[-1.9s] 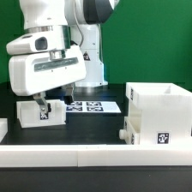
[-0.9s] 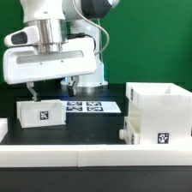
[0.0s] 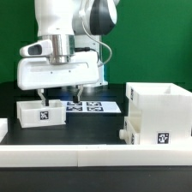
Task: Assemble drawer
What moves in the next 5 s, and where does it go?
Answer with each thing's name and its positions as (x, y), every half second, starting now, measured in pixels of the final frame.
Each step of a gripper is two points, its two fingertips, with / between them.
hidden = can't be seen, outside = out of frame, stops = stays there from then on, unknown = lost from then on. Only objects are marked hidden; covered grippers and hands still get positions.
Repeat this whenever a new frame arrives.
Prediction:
small white drawer with knob: (41, 113) (41, 113) (41, 114) (43, 113) (52, 109) (65, 107) (76, 108) (86, 109) (95, 109) (101, 111) (102, 113)
gripper: (48, 105)/(73, 102) (44, 114)/(69, 111) (54, 114)/(62, 113) (58, 114)/(59, 114) (70, 109)/(71, 108) (90, 103)/(91, 103) (94, 102)/(95, 102) (91, 107)/(92, 106) (89, 108)/(89, 108) (90, 110)/(90, 110) (92, 110)/(91, 110)

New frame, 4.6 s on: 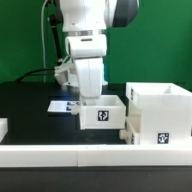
small white drawer with knob: (101, 112) (102, 113) (103, 113) (106, 113) (109, 114) (112, 114) (115, 115) (116, 115) (117, 115) (119, 115) (122, 115)
gripper: (90, 110)/(90, 110) (92, 110)/(91, 110) (91, 110)/(91, 109) (92, 111)/(92, 110) (97, 111)/(97, 111) (98, 112)/(98, 111) (101, 112)/(100, 112) (102, 112)/(101, 112) (102, 112)/(102, 112) (105, 112)/(105, 112) (106, 113)/(106, 112)

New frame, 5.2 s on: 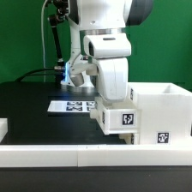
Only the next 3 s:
small white drawer with knob: (124, 115) (123, 116) (123, 116) (123, 116) (128, 116) (135, 115) (141, 115)
gripper: (107, 113)/(106, 112) (109, 111)/(104, 105) (98, 98)/(91, 90) (90, 105)/(83, 96) (86, 115)/(79, 104) (97, 125)/(91, 112) (116, 125)/(108, 112)

